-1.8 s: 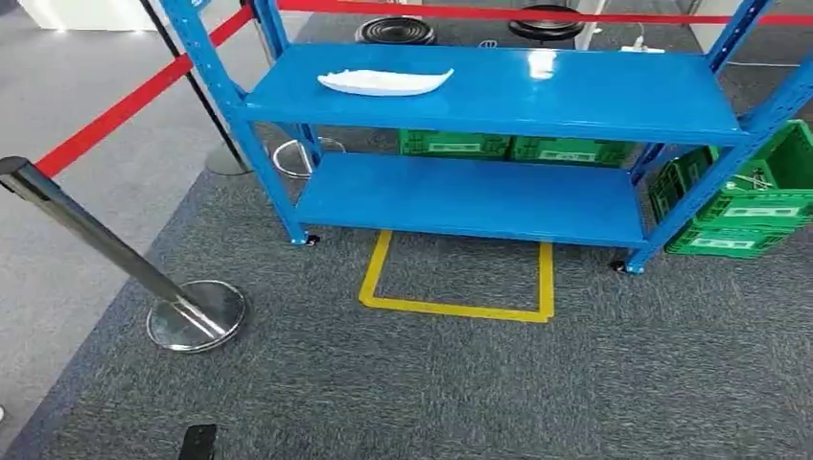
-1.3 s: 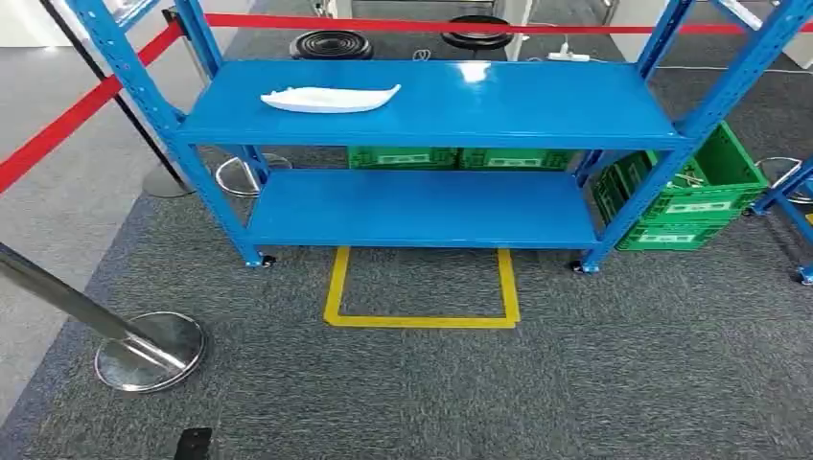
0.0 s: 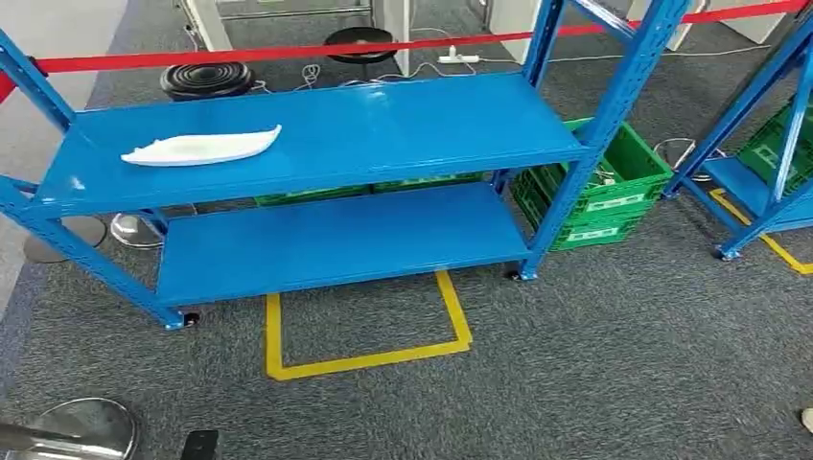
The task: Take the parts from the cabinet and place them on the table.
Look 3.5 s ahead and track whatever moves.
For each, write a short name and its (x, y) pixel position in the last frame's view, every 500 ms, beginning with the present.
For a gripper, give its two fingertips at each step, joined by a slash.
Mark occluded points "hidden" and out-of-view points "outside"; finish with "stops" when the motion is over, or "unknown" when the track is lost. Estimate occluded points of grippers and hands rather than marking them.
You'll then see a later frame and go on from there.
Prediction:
left gripper: (203, 432)/(210, 450) (205, 430)/(213, 447) (200, 431)/(206, 448) (182, 439)/(189, 454) (161, 448)/(166, 458) outside outside outside
right gripper: outside outside outside outside (600, 449)/(593, 458) (607, 442)/(600, 455) (619, 439)/(612, 454) (626, 447)/(619, 457)

